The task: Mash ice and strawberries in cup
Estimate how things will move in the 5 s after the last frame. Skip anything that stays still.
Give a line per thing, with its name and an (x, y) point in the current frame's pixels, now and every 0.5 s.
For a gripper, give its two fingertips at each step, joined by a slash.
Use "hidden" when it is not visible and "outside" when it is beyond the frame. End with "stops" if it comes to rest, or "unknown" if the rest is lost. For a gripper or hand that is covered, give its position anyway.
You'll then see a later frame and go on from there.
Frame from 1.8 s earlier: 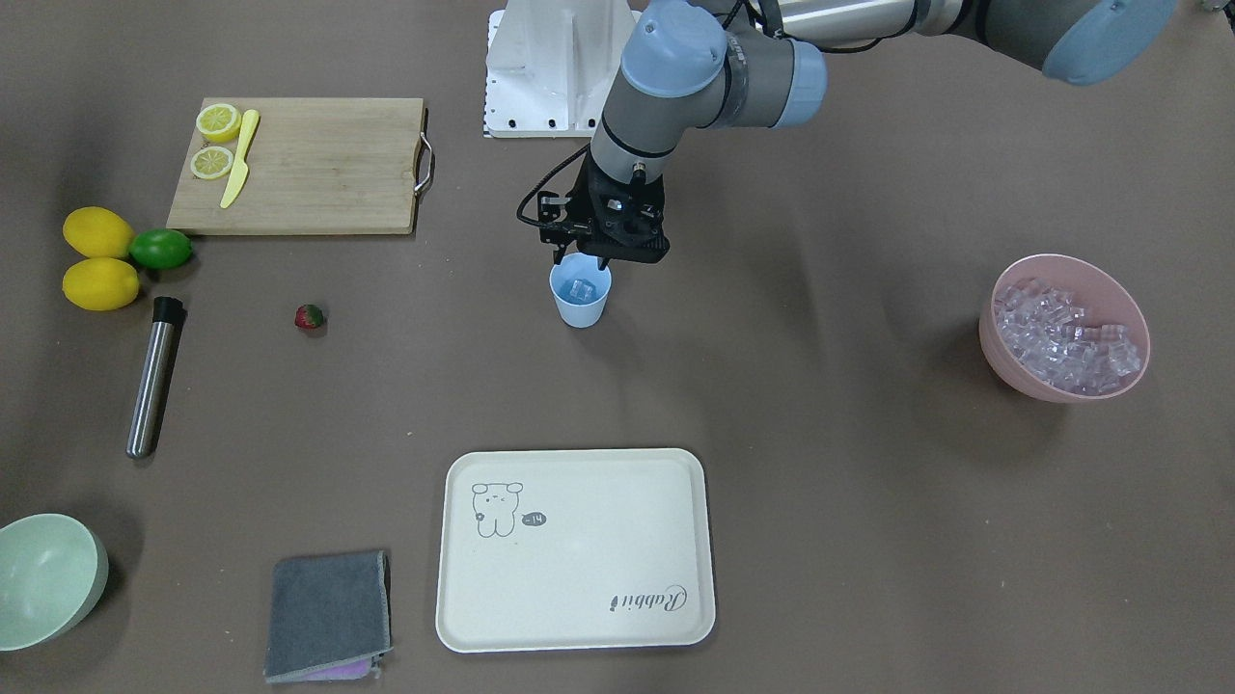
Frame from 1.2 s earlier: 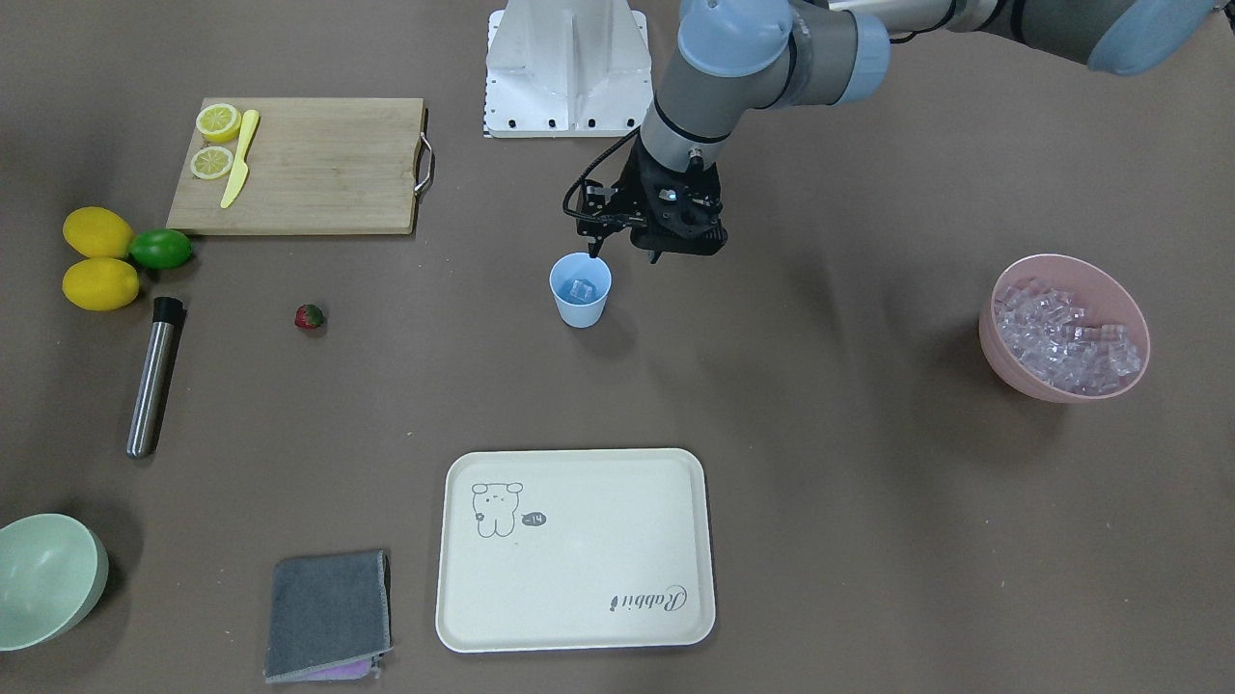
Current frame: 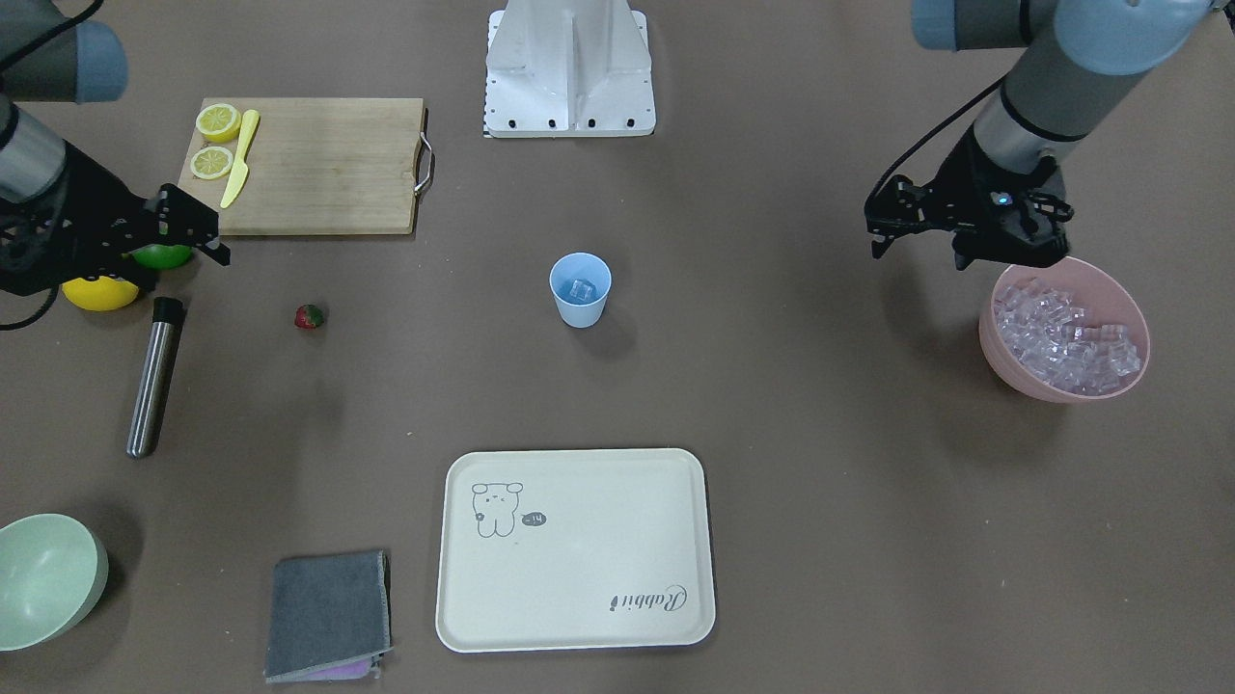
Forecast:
red strawberry: (309, 318) (309, 318) (309, 318) (309, 318) (309, 318) (309, 318) (309, 318) (360, 302) (432, 278) (496, 259) (532, 255)
robot's left gripper: (953, 263)/(877, 253) (1024, 259)/(946, 248) (1032, 257)/(954, 246) (1041, 250)/(962, 240) (1121, 243)/(1039, 233) (1219, 235)/(1132, 224) outside/(1196, 220) outside/(1211, 219) outside outside outside
robot's right gripper: (230, 262)/(161, 286) (315, 281)/(248, 299) (333, 294)/(266, 309) (342, 303)/(280, 316) (340, 306)/(288, 318) (337, 309)/(292, 319) (327, 312)/(303, 317) (349, 297)/(324, 304) (434, 278)/(409, 287) (524, 249)/(500, 259) (572, 234)/(548, 243)

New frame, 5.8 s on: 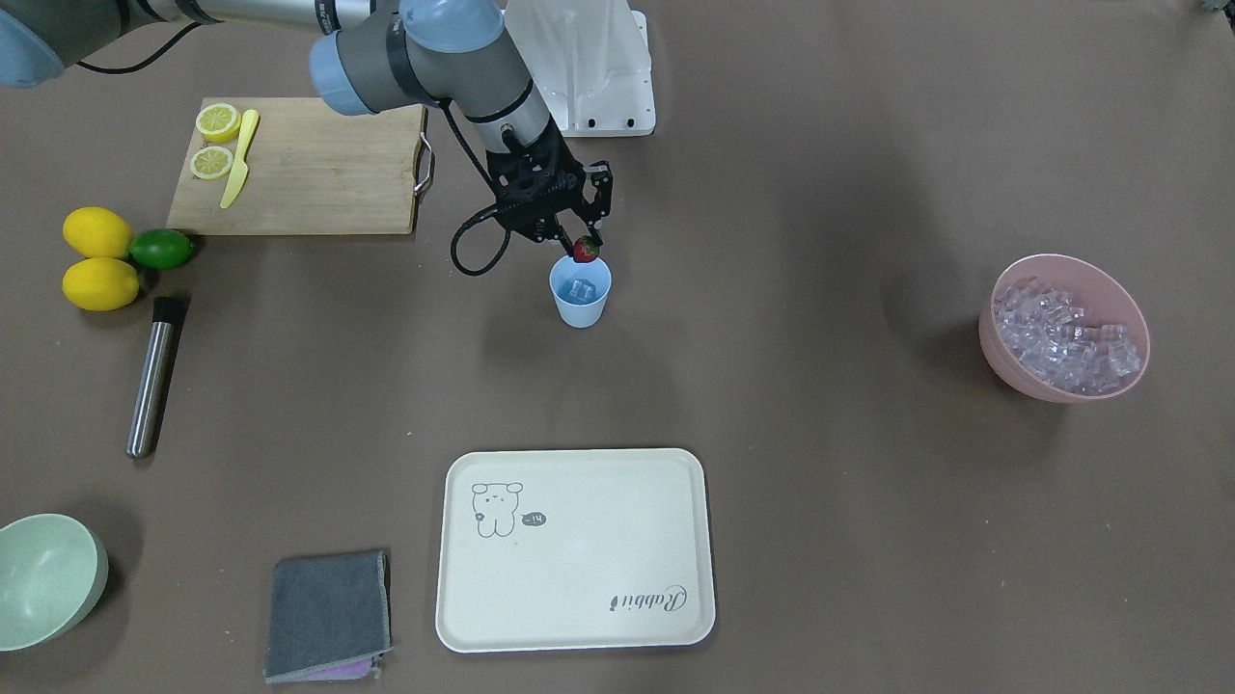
red strawberry: (585, 249) (582, 264) (580, 279) (577, 295) stops
robot's right gripper: (603, 245)/(579, 254) (606, 263)/(580, 272) (608, 258)/(540, 278) (510, 279)/(436, 293) (331, 332)/(252, 342) (204, 368)/(125, 371) (168, 397)/(91, 397) (163, 413)/(89, 412) (174, 410)/(107, 410) (172, 410)/(126, 410) (173, 411)/(133, 411)

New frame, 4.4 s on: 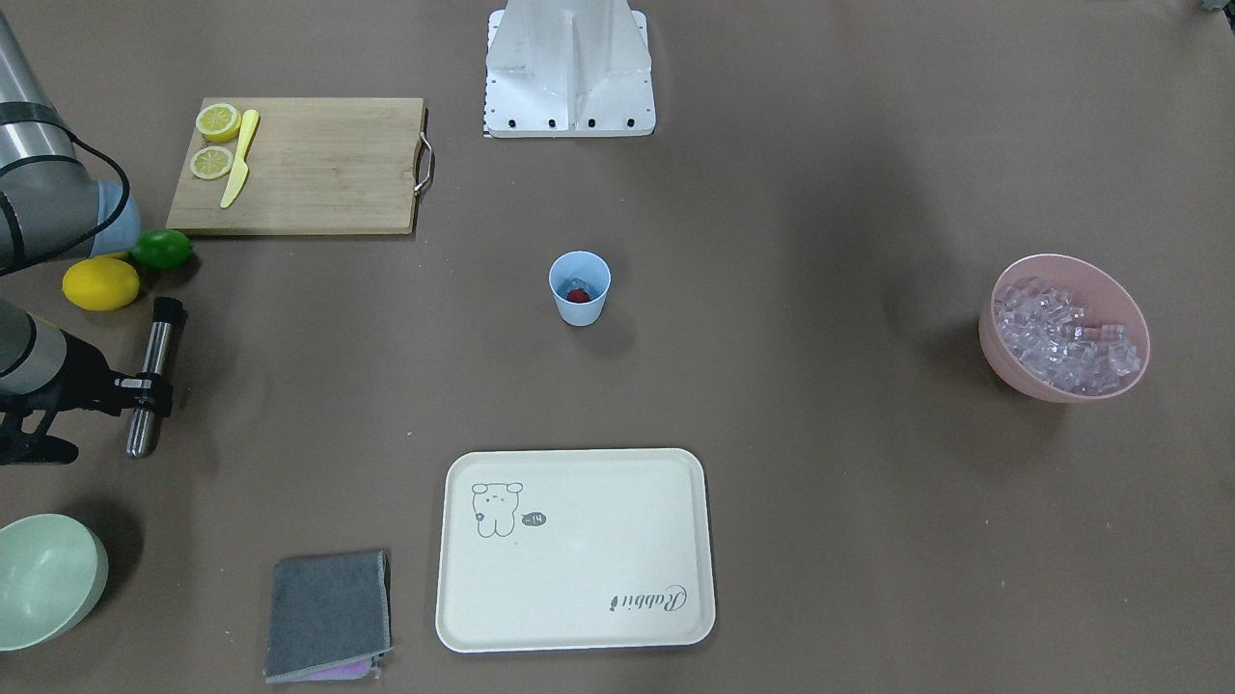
steel muddler with black tip: (154, 376) (155, 376) (158, 376) (175, 374) (203, 368) (289, 340) (375, 313) (449, 286) (505, 261) (551, 244) (563, 255)
robot's right gripper: (175, 410)/(119, 409) (172, 411)/(133, 411) (167, 411)/(144, 411) (174, 414)/(153, 414) (211, 401)/(189, 405) (293, 356)/(271, 361) (392, 321)/(369, 327) (491, 282)/(466, 293) (535, 258)/(511, 272) (583, 240)/(560, 256) (584, 256)/(561, 271)

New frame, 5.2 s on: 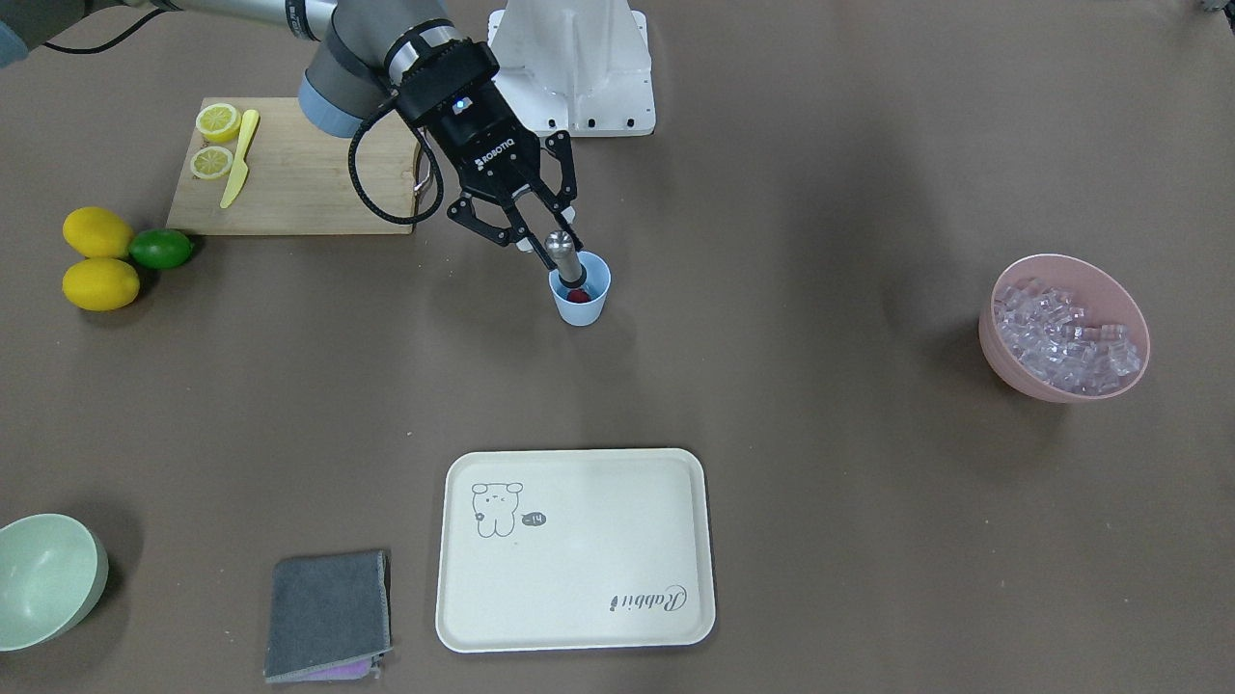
steel muddler with black tip: (567, 260) (578, 250) (578, 256) (577, 265) (577, 271) (578, 268) (581, 257) (582, 255) (579, 266) (564, 278) (506, 296)

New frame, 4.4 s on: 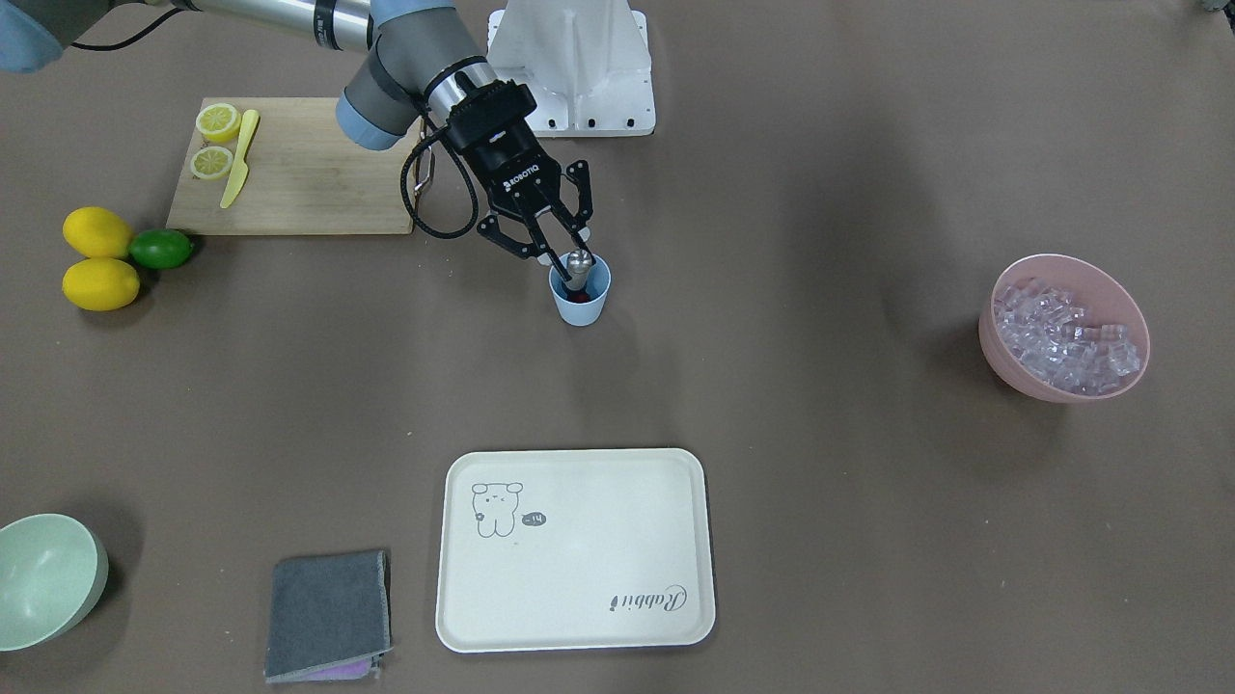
steel muddler with black tip: (577, 274) (519, 292) (462, 310) (386, 324) (262, 323) (146, 324) (140, 349) (135, 371) stops
robot's right gripper: (596, 274)/(576, 287) (599, 265)/(578, 278) (573, 263)/(550, 279) (378, 350)/(353, 363) (191, 364)/(166, 372) (155, 352)/(131, 355) (156, 383)/(133, 385) (146, 405)/(124, 407) (142, 408)/(111, 410) (110, 409)/(34, 412) outside

